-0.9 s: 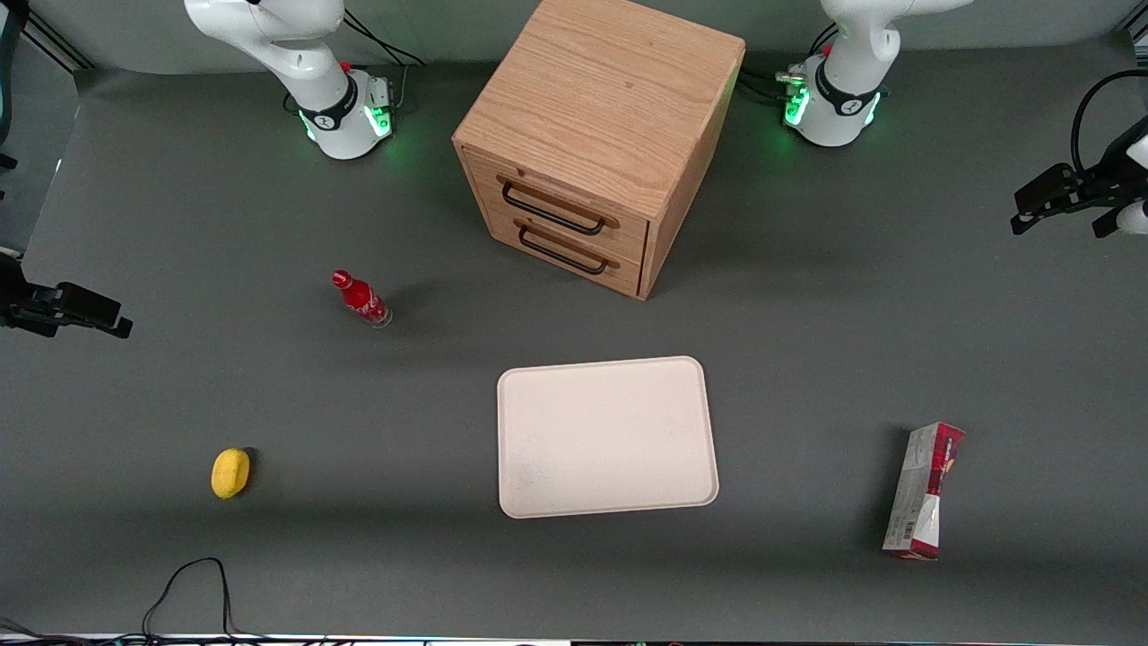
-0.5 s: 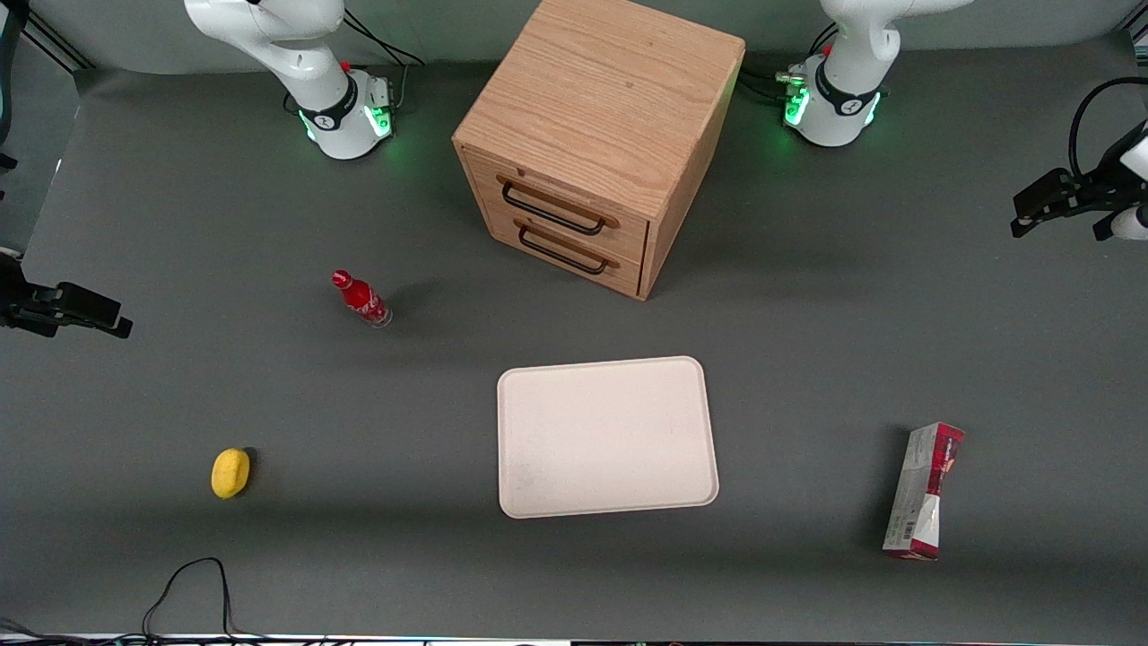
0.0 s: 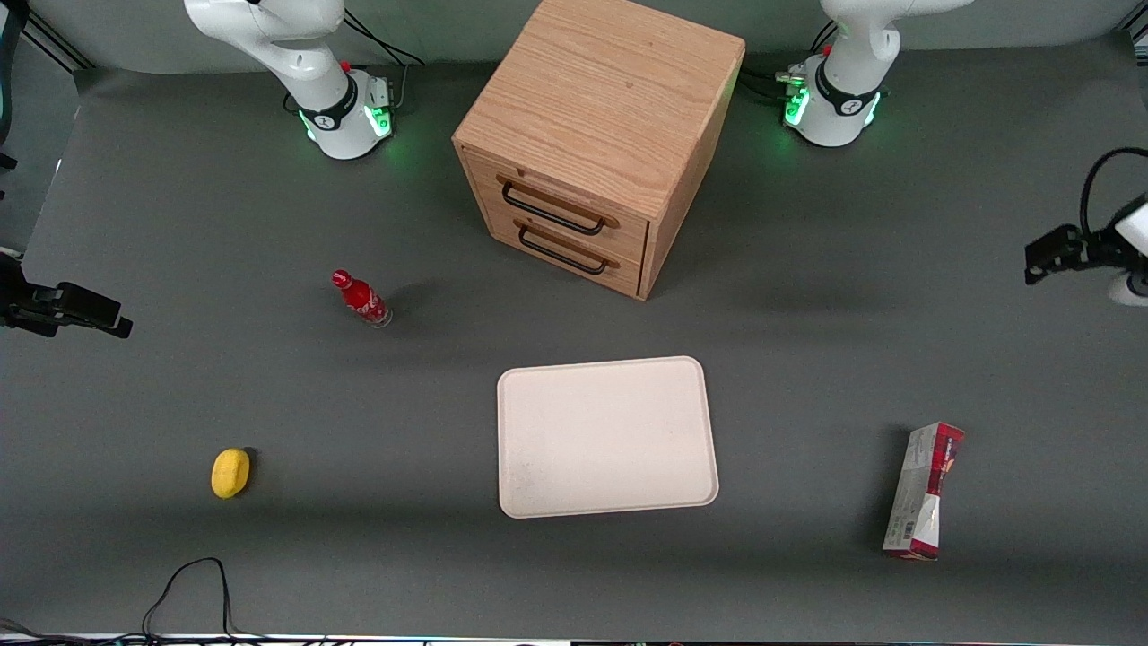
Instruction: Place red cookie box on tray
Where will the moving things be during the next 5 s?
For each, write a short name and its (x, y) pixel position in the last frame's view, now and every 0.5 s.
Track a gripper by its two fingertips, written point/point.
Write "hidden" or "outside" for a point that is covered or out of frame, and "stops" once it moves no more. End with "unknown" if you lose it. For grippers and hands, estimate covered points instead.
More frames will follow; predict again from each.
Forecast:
red cookie box: (922, 490) (922, 490) (922, 490) (922, 490) (922, 490) (930, 492) (920, 475) (878, 454) (775, 447) (700, 441) (695, 439)
gripper: (1030, 282)/(1110, 290) (1024, 366)/(1101, 388) (954, 425)/(1017, 450) (900, 475)/(956, 499) (893, 486)/(938, 506) (925, 496)/(930, 499) (947, 482)/(951, 484) (877, 460)/(882, 460) (766, 447)/(770, 446) (688, 445)/(692, 445) (682, 447)/(697, 444)

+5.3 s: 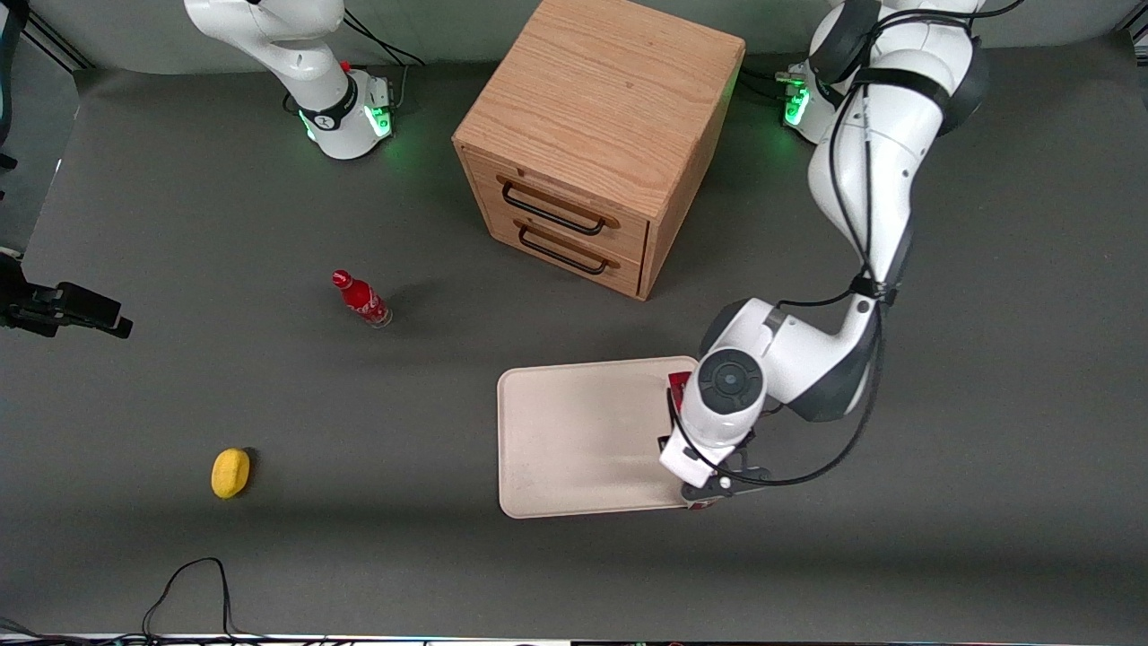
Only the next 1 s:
gripper: (682, 456)/(720, 449) (804, 452)/(867, 441) (979, 363)/(1055, 354)

